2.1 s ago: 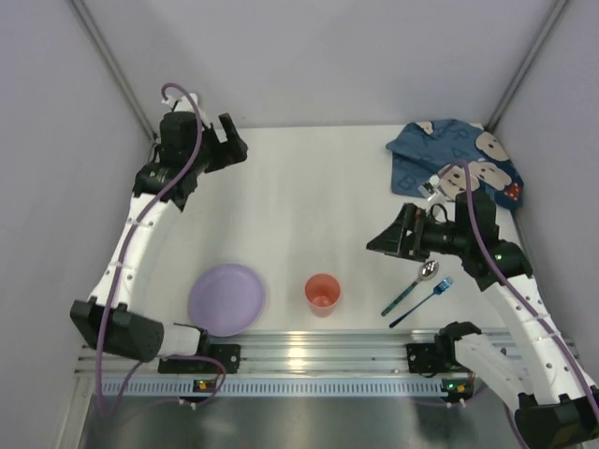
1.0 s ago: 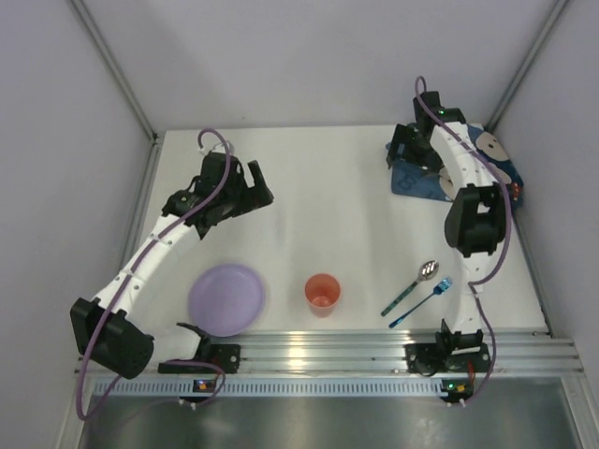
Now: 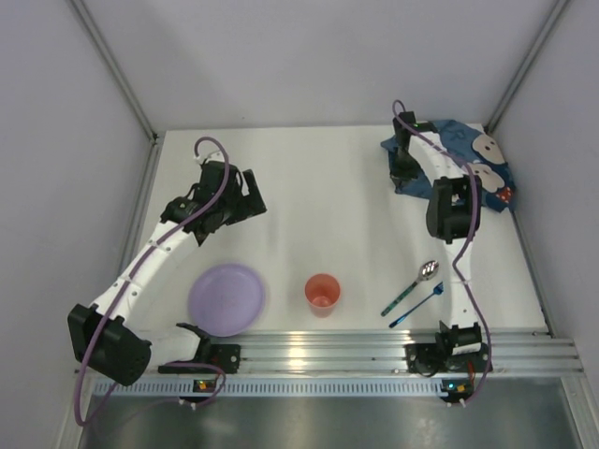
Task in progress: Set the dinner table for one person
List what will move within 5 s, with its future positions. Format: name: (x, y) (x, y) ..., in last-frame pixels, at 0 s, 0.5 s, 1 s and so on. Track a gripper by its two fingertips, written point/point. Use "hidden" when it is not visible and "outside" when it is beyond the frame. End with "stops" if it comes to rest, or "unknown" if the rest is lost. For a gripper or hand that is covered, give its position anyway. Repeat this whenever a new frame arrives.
blue cartoon placemat: (447, 164) (398, 181) (357, 185) (358, 184) (358, 184) (358, 185) (358, 186) (357, 187) (354, 188) (343, 192) (341, 195)
robot's left gripper: (232, 216)/(263, 205) (234, 214)/(265, 204) (262, 216)/(291, 208) (291, 201)/(315, 191) (300, 200)/(317, 193) (310, 198)/(310, 198) (310, 201)/(310, 201) (308, 202)/(308, 202) (305, 200)/(305, 200) (254, 190)/(254, 190) (244, 192)/(248, 191)
robot's right gripper: (397, 189)/(398, 189) (311, 114)/(321, 138) (376, 122)/(386, 146) (401, 198)/(422, 220) (405, 211)/(429, 231) (396, 224)/(419, 243) (396, 211)/(419, 230) (396, 218)/(413, 230) (398, 221)/(398, 221) (438, 219)/(438, 219) (435, 227)/(435, 227)

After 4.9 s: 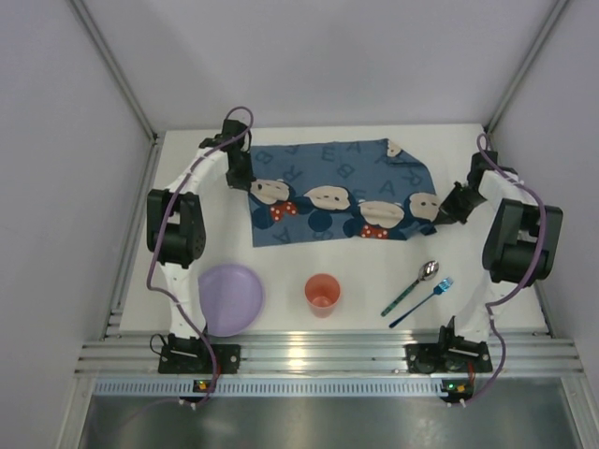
blue cartoon placemat: (340, 193) (346, 204) (346, 204) (346, 204) (346, 204) (347, 204) (348, 204) (347, 204) stops
robot's left gripper: (248, 190)/(248, 190) (232, 193)/(248, 190) (267, 220)/(267, 220) (270, 227)/(270, 227) (269, 231)/(269, 231) (268, 231)/(268, 231) (268, 230)/(268, 230) (265, 208)/(276, 207) (257, 197)/(268, 195) (252, 201)/(263, 199) (255, 201)/(265, 199)
robot's right gripper: (436, 223)/(436, 223) (428, 215)/(452, 232) (410, 175)/(411, 175) (374, 169)/(374, 170) (389, 170)/(389, 170) (402, 170)/(402, 170) (441, 138)/(459, 159) (424, 134)/(447, 153) (379, 166)/(399, 183) (364, 165)/(383, 181) (367, 169)/(387, 184)

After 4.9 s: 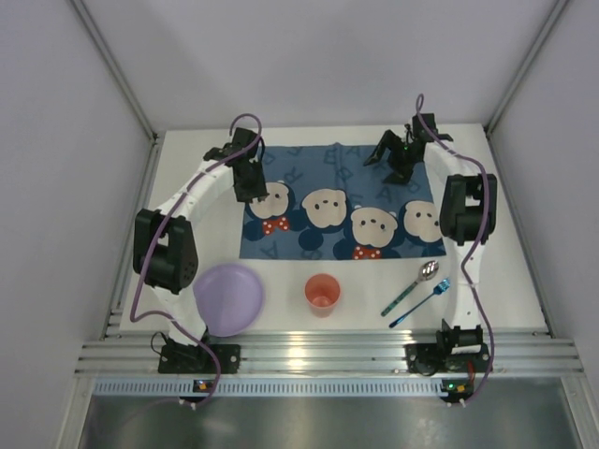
pink plastic cup: (322, 295) (322, 295) (322, 295) (321, 294) (326, 262) (301, 207) (280, 184) (291, 181) (337, 168) (379, 172) (388, 192)
robot's left gripper: (253, 201)/(263, 199) (271, 208)/(285, 208) (292, 257)/(304, 263) (303, 275)/(315, 281) (310, 273)/(310, 273) (278, 185)/(278, 185) (267, 182)/(267, 182) (267, 184)/(267, 184) (330, 152)/(330, 152) (358, 168)/(359, 168) (377, 189)/(377, 189)
robot's right gripper: (364, 166)/(383, 181) (379, 135)/(408, 147) (393, 198)/(425, 208) (401, 215)/(435, 224) (410, 237)/(445, 245) (415, 244)/(451, 253) (416, 244)/(452, 253) (413, 247)/(449, 255) (414, 252)/(450, 260) (410, 216)/(446, 224) (395, 174)/(428, 181)

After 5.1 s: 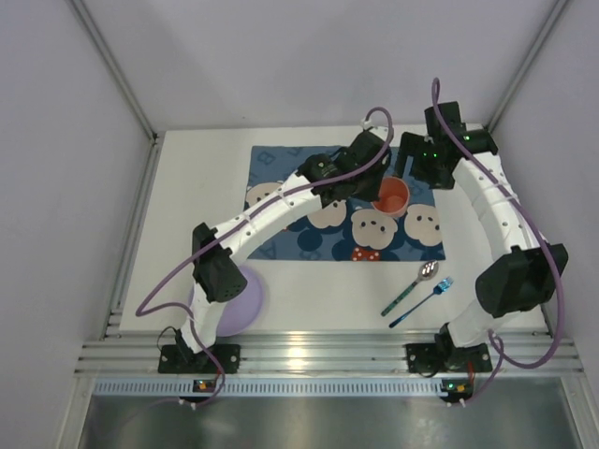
pink plastic cup: (390, 197) (386, 201) (389, 204) (388, 197) (403, 151) (404, 157) stops
purple plate: (226, 299) (226, 299) (226, 299) (226, 299) (226, 299) (226, 299) (226, 299) (226, 299) (226, 299) (220, 276) (279, 209)
robot's left gripper: (373, 191)/(374, 191) (368, 197)/(368, 197) (375, 198)/(376, 198) (364, 189)/(393, 196) (276, 204)/(307, 204) (245, 217)/(274, 212) (239, 221)/(268, 216) (232, 261)/(259, 256) (241, 271)/(262, 269) (251, 272)/(251, 272) (311, 194)/(311, 194)
robot's right gripper: (396, 178)/(430, 186) (401, 170)/(436, 180) (398, 211)/(409, 214) (403, 203)/(404, 203) (416, 161)/(417, 161) (411, 164)/(418, 167) (397, 142)/(423, 157) (413, 140)/(445, 156) (413, 210)/(447, 223) (415, 221)/(449, 232) (418, 224)/(453, 235)

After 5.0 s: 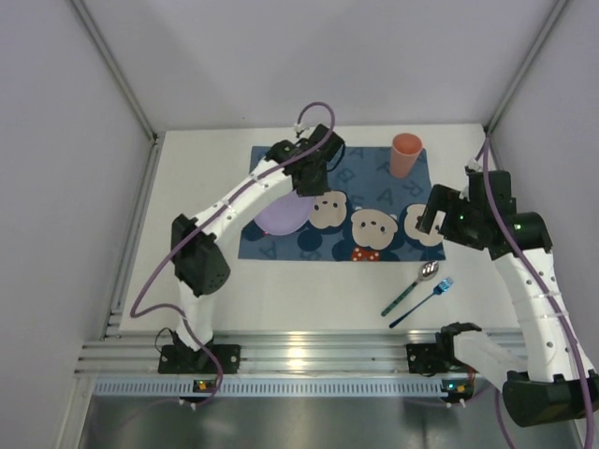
purple plate: (283, 204) (335, 203) stops
green-handled spoon: (412, 287) (412, 287) (412, 287) (412, 287) (411, 288) (408, 286) (407, 253) (403, 213) (397, 213) stops
robot's left gripper: (315, 194)/(315, 194) (364, 208)/(364, 208) (352, 207)/(377, 211) (329, 169)/(359, 170) (285, 212)/(314, 212) (264, 216)/(294, 214) (258, 218)/(288, 216) (249, 218)/(279, 215) (238, 219)/(268, 215) (241, 218)/(270, 215) (254, 209)/(282, 207)
robot's right gripper: (419, 225)/(455, 236) (430, 236)/(468, 247) (421, 246)/(458, 256) (398, 278)/(429, 290) (402, 279)/(425, 289) (408, 288)/(411, 289) (408, 252)/(410, 252) (403, 209)/(405, 209) (398, 209)/(400, 209) (392, 208)/(398, 207) (392, 204)/(409, 203)

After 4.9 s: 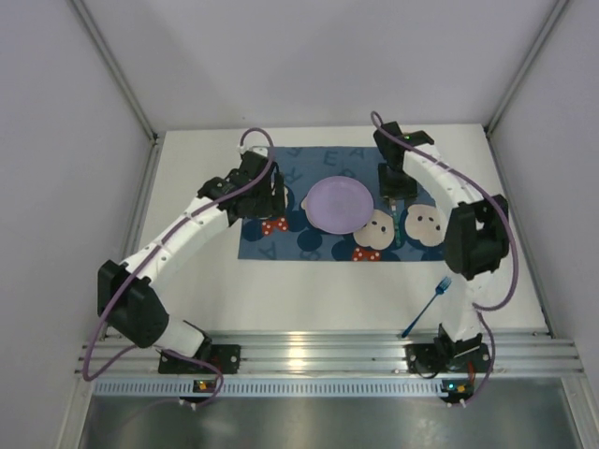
blue fork: (429, 305) (429, 305) (429, 305) (429, 305) (429, 305) (428, 304) (423, 301) (422, 266) (420, 258) stops
robot's left gripper: (252, 211)/(280, 209) (262, 209)/(290, 208) (272, 224)/(302, 225) (266, 229)/(296, 229) (266, 229)/(296, 230) (263, 227)/(293, 228) (260, 226)/(290, 226) (283, 218)/(312, 221) (370, 254)/(392, 263) (385, 271)/(404, 281) (397, 275)/(411, 283)
robot's right gripper: (391, 206)/(405, 205) (418, 262)/(439, 271) (417, 279)/(435, 293) (420, 287)/(436, 300) (422, 297)/(433, 306) (427, 301)/(430, 304) (426, 298)/(426, 298) (428, 251)/(428, 251) (426, 250)/(427, 250) stops

